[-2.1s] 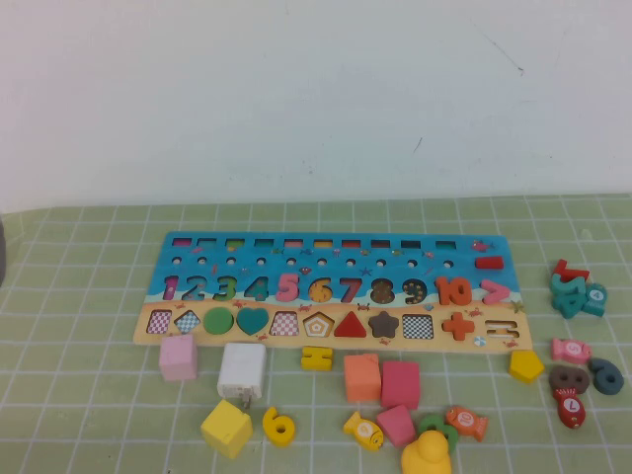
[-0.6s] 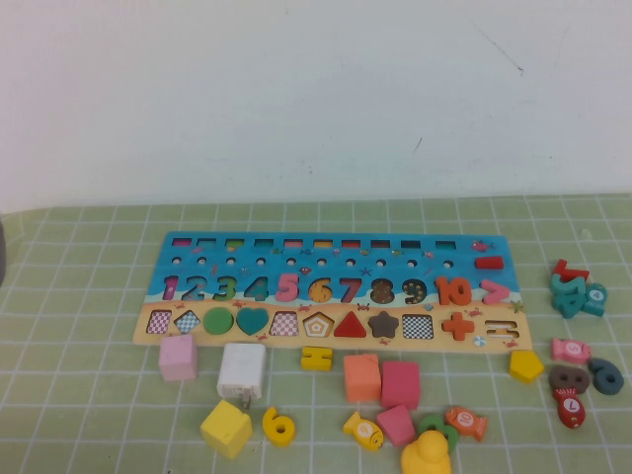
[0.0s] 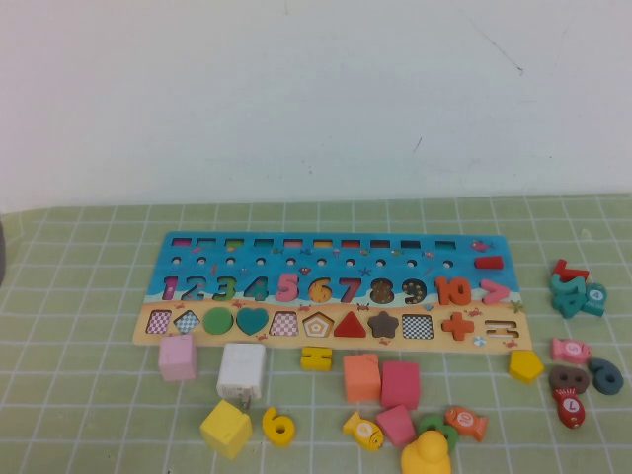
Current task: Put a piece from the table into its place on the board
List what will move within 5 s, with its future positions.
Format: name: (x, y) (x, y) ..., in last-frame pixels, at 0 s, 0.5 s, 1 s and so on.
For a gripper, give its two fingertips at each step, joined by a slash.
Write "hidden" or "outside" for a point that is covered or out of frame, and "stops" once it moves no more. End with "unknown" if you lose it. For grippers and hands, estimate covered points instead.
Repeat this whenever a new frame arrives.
yellow number six: (278, 427) (278, 427) (278, 427) (278, 427) hidden (278, 427) hidden (260, 427) (253, 435) (257, 444) (257, 445)
robot's left gripper: outside (19, 472)/(19, 472) (97, 421)/(97, 421) (232, 413)/(232, 413) (263, 429)/(296, 467) (255, 402)/(293, 437) (262, 420)/(293, 451) (265, 421)/(294, 451) (264, 422)/(293, 452) (265, 442)/(294, 470) (279, 435)/(302, 459)

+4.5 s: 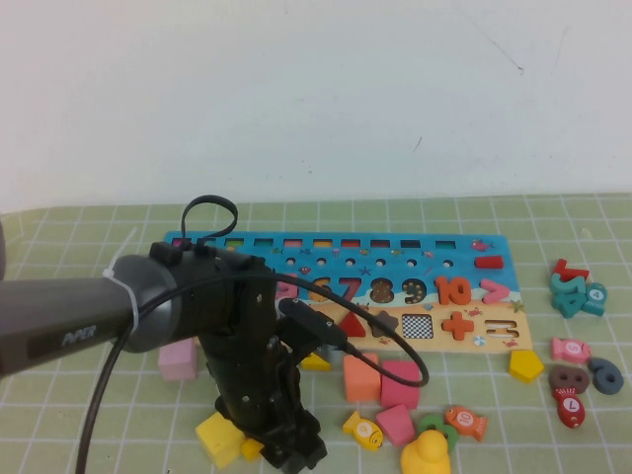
yellow number six: (257, 444) (257, 445) (258, 446) (257, 447) (262, 455) (270, 465) (270, 465) (270, 465) (274, 464) hidden hidden
robot's left gripper: (265, 442)/(294, 470) (279, 435)/(302, 459) (252, 426)/(270, 449) (257, 430)/(274, 452) (262, 457)/outside (287, 447)/(300, 467) (233, 472)/(233, 472) outside (267, 463)/outside (268, 440)/outside (259, 444)/outside

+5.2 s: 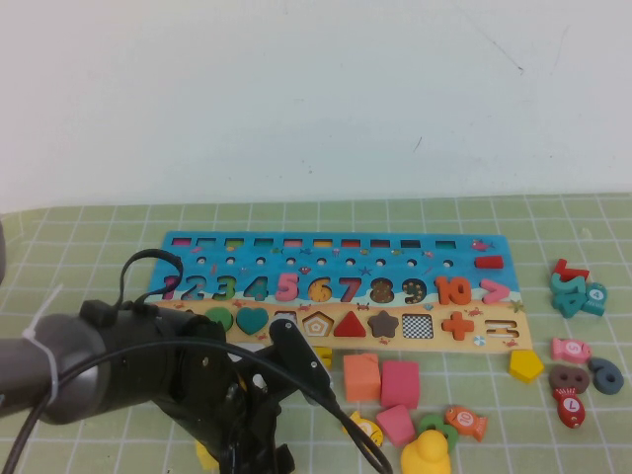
robot's left gripper: (259, 444)/outside (263, 462)/outside (321, 299)/(341, 312) (324, 277)/(346, 282) (311, 277)/(332, 282) (309, 285)/(328, 291) (313, 287)/(337, 293) (310, 288)/(336, 295) (303, 280)/(326, 286) (319, 240)/(325, 242) (348, 271)/(348, 271)

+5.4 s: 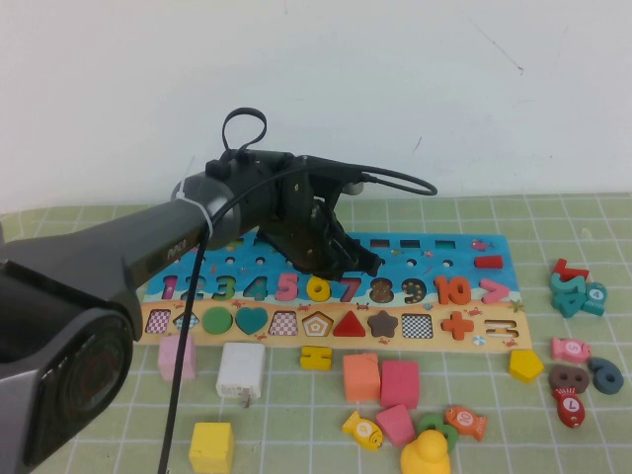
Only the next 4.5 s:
robot's left gripper: (340, 275)/(340, 275) (338, 266)/(338, 266) (289, 215)/(289, 215) (177, 310)/(177, 310) (81, 427)/(81, 427) (65, 439)/(65, 439) outside outside stops

